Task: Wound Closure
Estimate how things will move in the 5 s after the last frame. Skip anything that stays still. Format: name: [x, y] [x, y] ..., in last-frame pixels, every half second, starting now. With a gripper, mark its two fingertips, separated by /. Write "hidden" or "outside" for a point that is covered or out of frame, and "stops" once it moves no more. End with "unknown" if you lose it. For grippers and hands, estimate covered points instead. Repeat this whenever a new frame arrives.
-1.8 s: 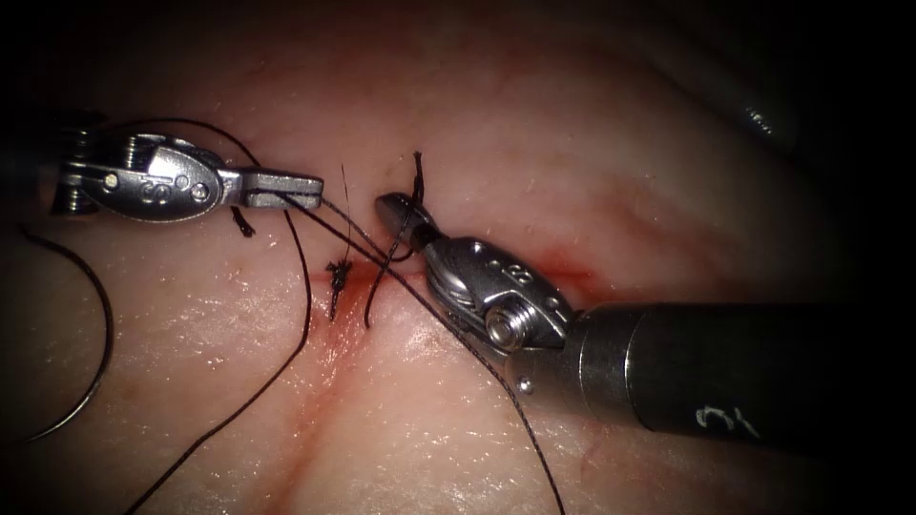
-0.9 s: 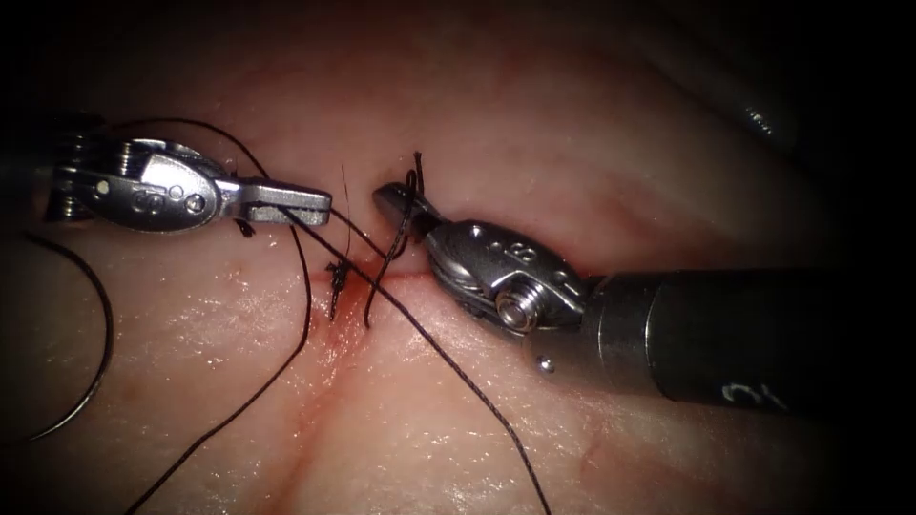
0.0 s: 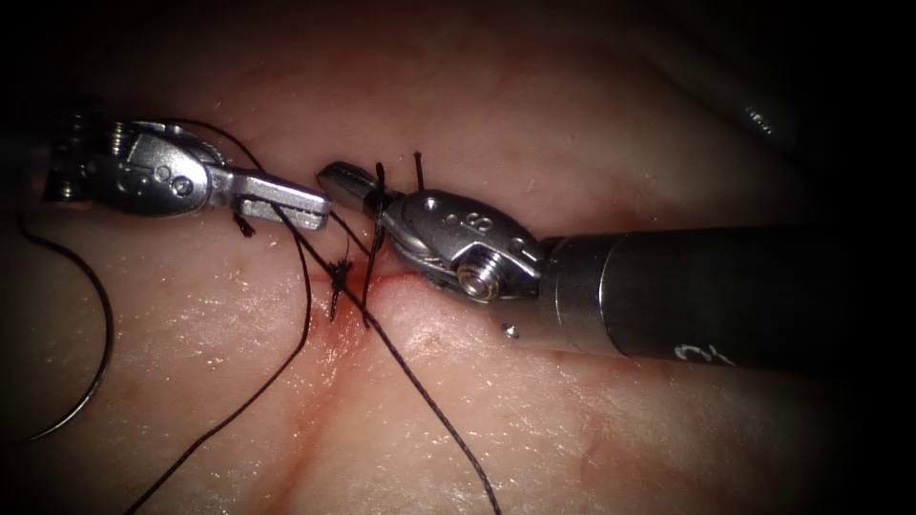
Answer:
black suture thread: [366, 310] [364, 308] [362, 299] [357, 300] [351, 304] [366, 292] [401, 278] [374, 280] [345, 283] [356, 294] [377, 317]
left gripper: [329, 205]/[322, 225] [345, 169]/[336, 192] [337, 141]/[326, 162] [329, 125]/[316, 145] [325, 125]/[312, 145] [328, 136]/[315, 156] [328, 170]/[315, 189] [318, 199]/[306, 217] [319, 250]/[307, 269] [338, 281]/[326, 300] [361, 288]/[351, 308]
right gripper: [319, 176]/[329, 164] [315, 186]/[323, 173] [283, 220]/[306, 171] [255, 254]/[282, 185] [237, 278]/[254, 209] [241, 275]/[251, 211] [266, 255]/[271, 201] [299, 238]/[301, 189] [309, 211]/[317, 167] [317, 206]/[339, 166] [335, 220]/[374, 182]

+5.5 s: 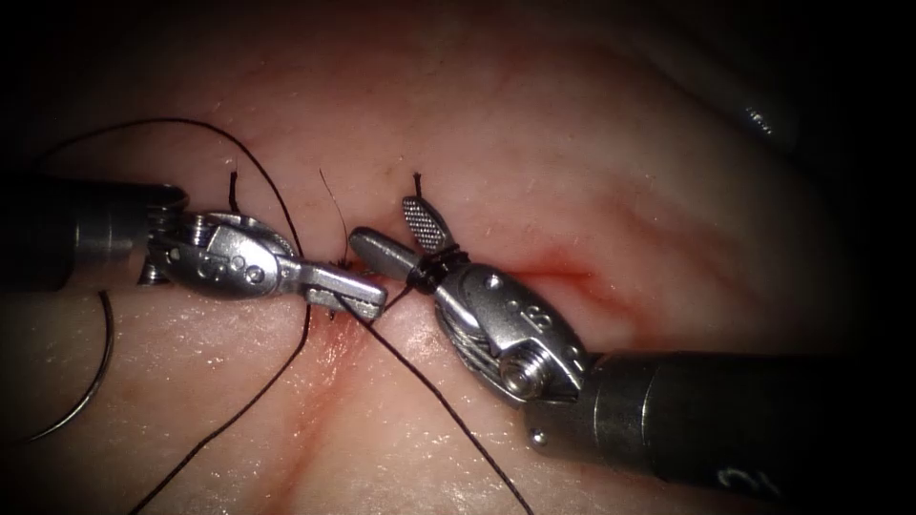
black suture thread: [398, 340] [409, 333] [418, 326] [421, 322] [426, 310] [452, 276] [479, 245] [507, 215] [496, 203] [488, 200] [484, 205]
left gripper: [385, 295]/[376, 315] [402, 288]/[394, 307] [415, 281]/[408, 300] [415, 278]/[408, 296] [410, 258]/[402, 277] [412, 189]/[405, 208] [450, 113]/[443, 130] [487, 37]/[481, 53] outside outside outside
right gripper: [353, 235]/[409, 199] [364, 218]/[424, 187] [373, 202]/[435, 176] [385, 188]/[429, 170] [420, 177]/[430, 170] [413, 189]/[424, 181] [406, 199]/[416, 191] [398, 209]/[408, 202] [382, 256]/[394, 247] [372, 289]/[385, 281] [356, 321]/[370, 312]

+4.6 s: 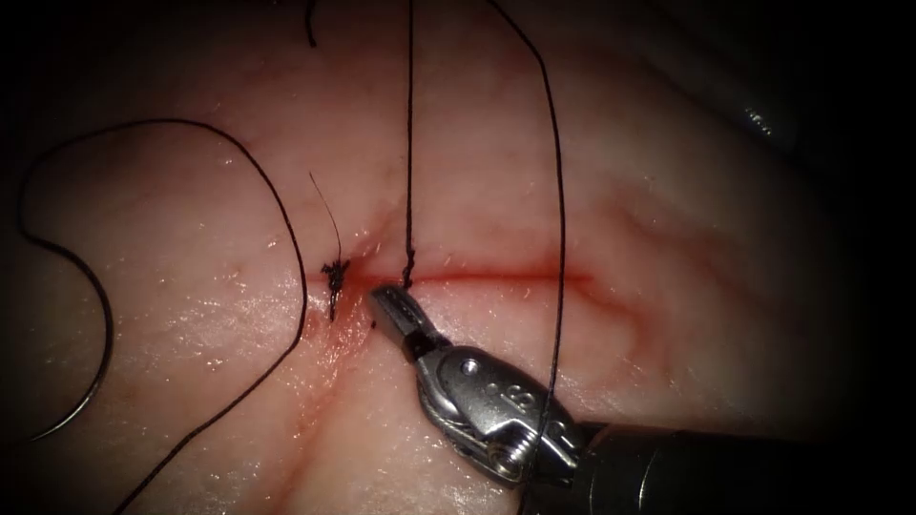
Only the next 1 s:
right gripper: [371, 295]/[384, 286] [352, 327]/[366, 319] [333, 360]/[348, 351]

